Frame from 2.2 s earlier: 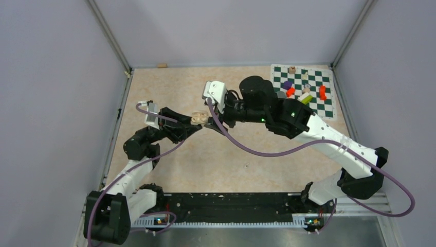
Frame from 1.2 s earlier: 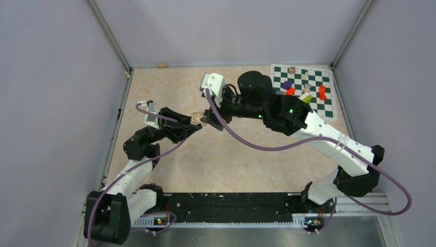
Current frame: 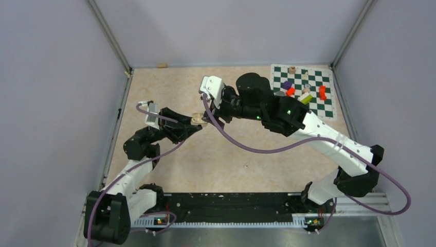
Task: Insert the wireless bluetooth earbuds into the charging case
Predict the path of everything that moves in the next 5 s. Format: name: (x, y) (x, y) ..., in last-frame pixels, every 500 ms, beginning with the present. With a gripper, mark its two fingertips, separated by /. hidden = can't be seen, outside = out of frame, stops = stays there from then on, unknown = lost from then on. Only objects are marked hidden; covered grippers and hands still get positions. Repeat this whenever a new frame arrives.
robot's right gripper: (202, 117)/(208, 98) (237, 128)/(244, 104) (255, 161)/(256, 142) (251, 168)/(243, 155) (247, 172)/(239, 167) (250, 171)/(243, 166) (242, 165)/(241, 165) (241, 165)/(240, 164) (244, 166)/(241, 164) (245, 164)/(242, 162) (241, 161)/(239, 160)

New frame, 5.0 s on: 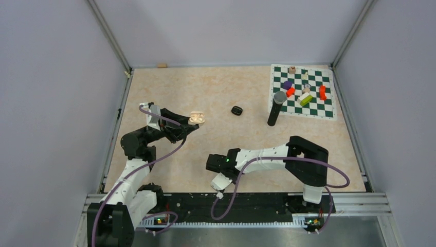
beige charging case: (197, 118) (203, 111) (211, 101) (209, 99) (206, 97) (211, 106) (216, 116) stops
robot's left gripper: (197, 120)/(198, 125) (199, 117)/(200, 121) (211, 104)/(212, 108) (218, 105)/(219, 109) (206, 99)/(209, 102) (216, 111)/(217, 116) (217, 116)/(218, 121) stops
robot's right gripper: (241, 162)/(240, 161) (229, 139)/(229, 137) (225, 114)/(225, 111) (225, 94)/(226, 92) (224, 89)/(225, 87) (221, 99)/(222, 97) (214, 109)/(215, 107) stops

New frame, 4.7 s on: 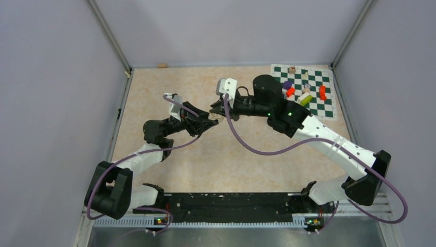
beige charging case: (216, 117) (215, 115) (214, 114) (214, 114) (214, 114) (214, 113) (213, 112) (212, 111) (211, 110) (201, 103) (190, 99)
robot's left gripper: (218, 116)/(218, 121) (216, 114)/(217, 119) (216, 114)/(217, 119) (216, 114)/(217, 119) (216, 114)/(216, 119) (216, 114)/(216, 119) (214, 114)/(215, 119) (214, 113)/(214, 118) (213, 113)/(213, 117) (203, 105)/(205, 109) (186, 99)/(188, 103)
robot's right gripper: (210, 109)/(211, 107) (213, 111)/(213, 109) (212, 110)/(213, 108) (211, 109)/(211, 107) (209, 107)/(209, 105) (208, 106)/(209, 104) (212, 107)/(213, 105) (216, 108)/(216, 106) (219, 108)/(220, 106) (230, 104)/(231, 102) (228, 127)/(229, 126)

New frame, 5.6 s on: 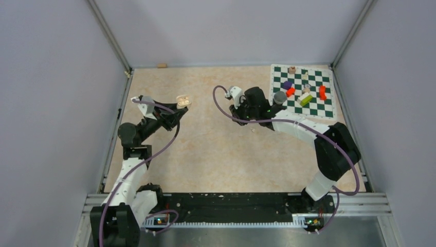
robot's right gripper: (233, 119)/(235, 116) (247, 124)/(250, 118) (250, 131)/(253, 125) (245, 137)/(247, 133) (244, 128)/(247, 122) (254, 120)/(258, 114) (254, 126)/(258, 122) (252, 130)/(256, 126) (253, 130)/(256, 127) (253, 131)/(254, 129) (251, 127)/(252, 126)

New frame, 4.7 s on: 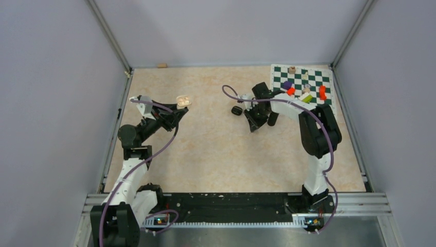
beige charging case: (184, 102) (189, 104) (203, 116) (207, 118) (206, 117) (206, 117) (206, 117) (206, 117) (206, 118) (206, 119) (210, 123)
robot's left gripper: (184, 105)/(187, 108) (189, 108)/(192, 111) (205, 121)/(207, 124) (209, 121)/(210, 124) (209, 121)/(211, 124) (209, 121)/(211, 124) (209, 121)/(211, 124) (209, 121)/(210, 125) (209, 122)/(210, 125) (209, 122)/(210, 126) (210, 125)/(210, 129)
robot's right gripper: (252, 131)/(253, 129) (249, 109)/(251, 107) (225, 97)/(227, 95) (217, 107)/(218, 105) (210, 114)/(211, 112) (209, 114)/(210, 112) (208, 115)/(209, 113) (208, 116)/(209, 114) (206, 118)/(207, 116) (205, 120)/(207, 114) (213, 108)/(219, 98)

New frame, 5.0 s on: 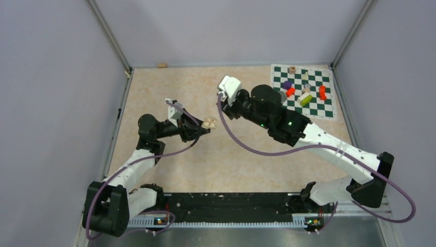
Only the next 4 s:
beige charging case: (210, 123) (211, 130) (211, 131) (211, 128) (211, 122) (218, 126) (229, 130) (233, 131) (233, 131)
robot's left gripper: (210, 125)/(210, 130) (210, 132)/(210, 137) (210, 132)/(211, 137) (211, 135)/(211, 140) (211, 127)/(213, 131) (218, 131)/(220, 132) (229, 130)/(239, 130) (207, 118)/(218, 122) (133, 92)/(159, 99)
robot's right gripper: (216, 104)/(223, 94) (217, 111)/(223, 101) (215, 132)/(217, 118) (213, 124)/(217, 112) (215, 133)/(219, 108) (258, 107)/(278, 88) (261, 103)/(283, 86) (282, 95)/(310, 83) (299, 94)/(330, 87)

